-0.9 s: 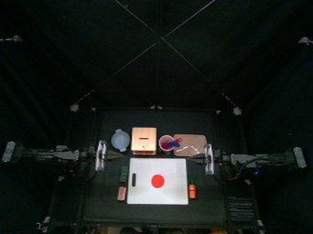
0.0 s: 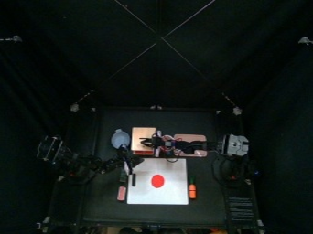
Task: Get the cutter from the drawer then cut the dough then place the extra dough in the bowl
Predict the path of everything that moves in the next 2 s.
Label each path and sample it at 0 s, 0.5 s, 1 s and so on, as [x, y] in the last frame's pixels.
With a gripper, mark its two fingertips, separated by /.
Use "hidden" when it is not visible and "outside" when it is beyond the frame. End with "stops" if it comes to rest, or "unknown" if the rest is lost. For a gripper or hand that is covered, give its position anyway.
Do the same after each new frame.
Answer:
left gripper: [143, 159]/[144, 160] [143, 157]/[145, 158] [143, 154]/[146, 156] stops

